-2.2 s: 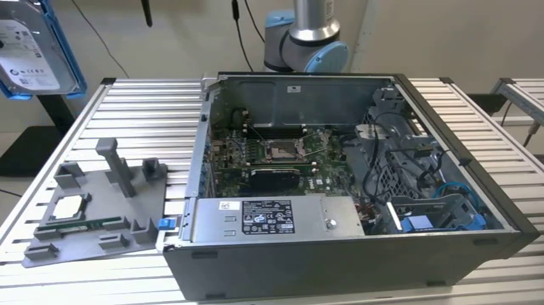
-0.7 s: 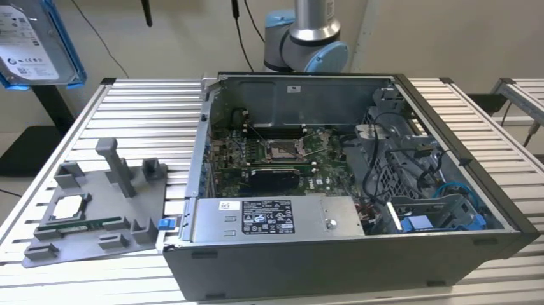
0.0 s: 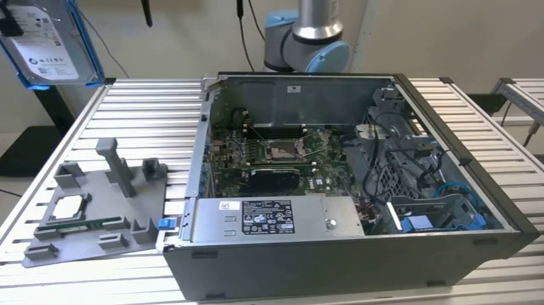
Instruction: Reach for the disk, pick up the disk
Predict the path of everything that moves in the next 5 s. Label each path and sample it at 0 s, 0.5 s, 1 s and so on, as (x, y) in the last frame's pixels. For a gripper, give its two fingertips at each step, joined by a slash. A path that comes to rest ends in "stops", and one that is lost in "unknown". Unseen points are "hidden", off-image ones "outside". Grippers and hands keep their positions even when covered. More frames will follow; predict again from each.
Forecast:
hard disk in blue caddy: (41, 37) (57, 37) (74, 37) (90, 37) (107, 37) (124, 37) (140, 37) (154, 37) (165, 36) (176, 29) (185, 25)
gripper: (24, 43)/(24, 43) (41, 42)/(41, 42) (58, 42)/(58, 42) (75, 41)/(75, 41) (91, 41)/(91, 41) (107, 41)/(107, 41) (124, 41)/(124, 41) (139, 40)/(139, 40) (149, 38)/(149, 38) (155, 31)/(155, 31) (169, 26)/(169, 26)

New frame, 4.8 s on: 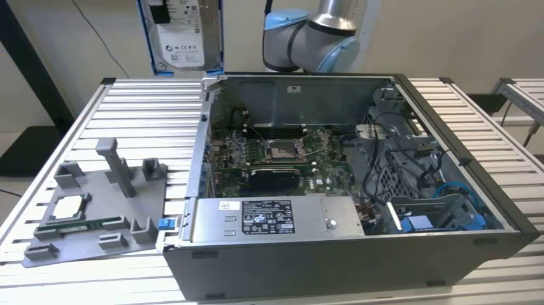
hard disk in blue caddy: (182, 25) (195, 23) (211, 21) (228, 20) (244, 19) (260, 19) (275, 19) (291, 19) (306, 19) (321, 19) (336, 20)
gripper: (163, 28)/(163, 28) (179, 24)/(179, 24) (195, 22)/(195, 22) (211, 20)/(211, 20) (227, 19)/(227, 19) (242, 18)/(242, 18) (258, 18)/(258, 18) (273, 18)/(273, 18) (289, 18)/(289, 18) (304, 18)/(304, 18) (319, 18)/(319, 18)

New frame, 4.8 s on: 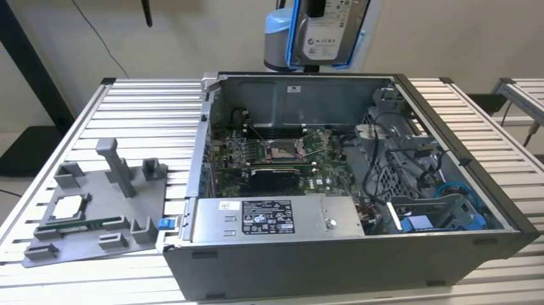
hard disk in blue caddy: (331, 19) (345, 20) (358, 21) (362, 22) (368, 21) (375, 18) (381, 17) (387, 17) (393, 16) (399, 16) (405, 17)
gripper: (313, 18)/(313, 18) (328, 18)/(328, 18) (342, 18)/(342, 18) (346, 20)/(346, 20) (350, 21)/(350, 21) (357, 15)/(357, 15) (362, 9)/(362, 9) (363, 9)/(363, 9) (370, 9)/(370, 9) (380, 11)/(380, 11) (387, 13)/(387, 13)

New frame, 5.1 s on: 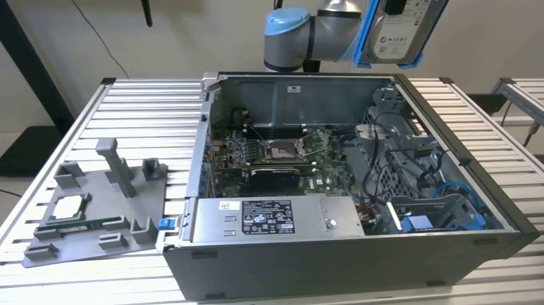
hard disk in blue caddy: (406, 18) (410, 21) (416, 25) (425, 30) (427, 32) (428, 35) (430, 38) (431, 41) (436, 45) (443, 52) (451, 62)
gripper: (388, 13)/(388, 13) (391, 18)/(391, 18) (398, 21)/(398, 21) (404, 24)/(404, 24) (405, 25)/(405, 25) (408, 28)/(408, 28) (409, 32)/(409, 32) (410, 34)/(410, 34) (417, 39)/(417, 39) (423, 46)/(423, 46) (430, 55)/(430, 55)

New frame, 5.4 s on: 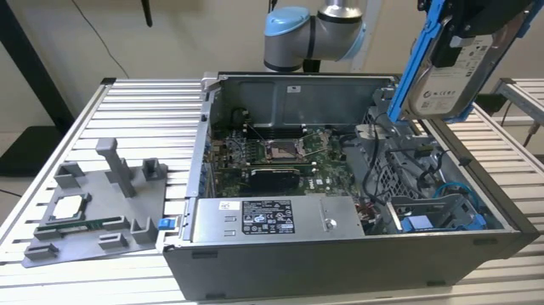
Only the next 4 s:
hard disk in blue caddy: (456, 70) (464, 82) (471, 94) (476, 108) (482, 122) (488, 136) (485, 144) (482, 151) (480, 157)
gripper: (436, 64)/(436, 64) (444, 75)/(444, 75) (453, 87)/(453, 87) (463, 101)/(463, 101) (470, 115)/(470, 115) (473, 130)/(473, 130) (472, 138)/(472, 138) (469, 143)/(469, 143) (468, 150)/(468, 150)

